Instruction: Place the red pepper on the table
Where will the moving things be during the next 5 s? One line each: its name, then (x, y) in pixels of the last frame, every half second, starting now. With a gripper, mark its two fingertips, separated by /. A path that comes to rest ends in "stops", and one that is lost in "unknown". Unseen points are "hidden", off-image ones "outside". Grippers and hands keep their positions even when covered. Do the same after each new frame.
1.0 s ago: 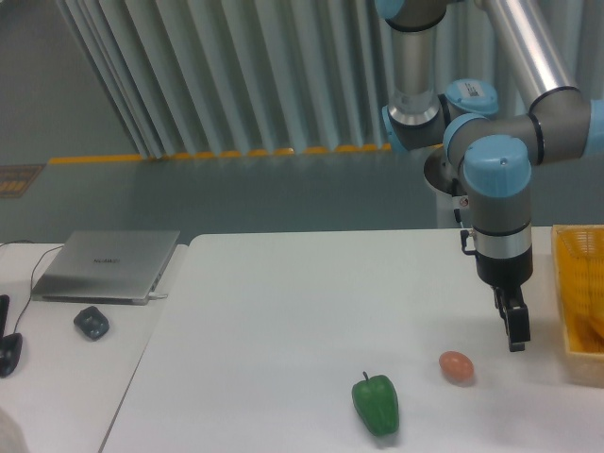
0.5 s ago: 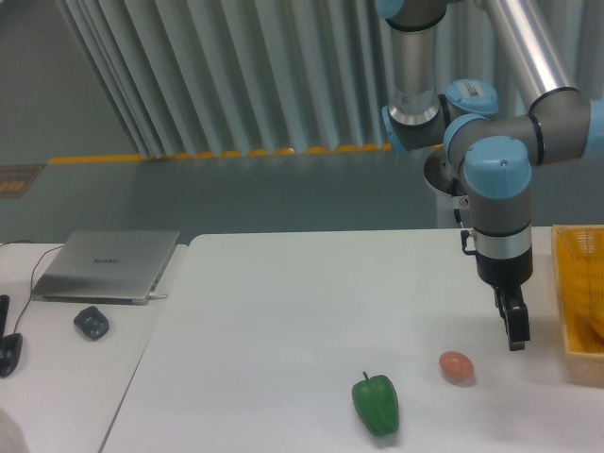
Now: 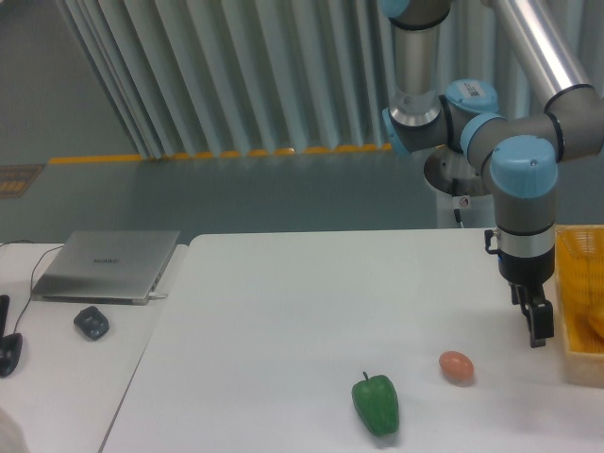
gripper: (541, 342)/(523, 303) (564, 343)/(543, 305) outside outside outside outside outside outside outside outside outside

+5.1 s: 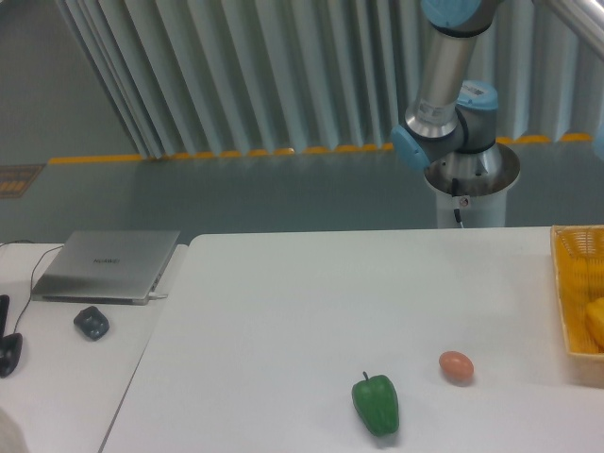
red pepper: hidden hidden hidden (582, 283) (535, 299) (517, 314) (508, 325) (503, 329) (508, 332) (519, 329) (521, 327)
gripper: outside outside outside (597, 294)/(598, 274) (535, 307)/(530, 287) (515, 323)/(507, 303) (518, 339)/(510, 318) (512, 342)/(503, 318) (514, 350)/(501, 307) (517, 349)/(503, 305) (529, 343)/(512, 303)

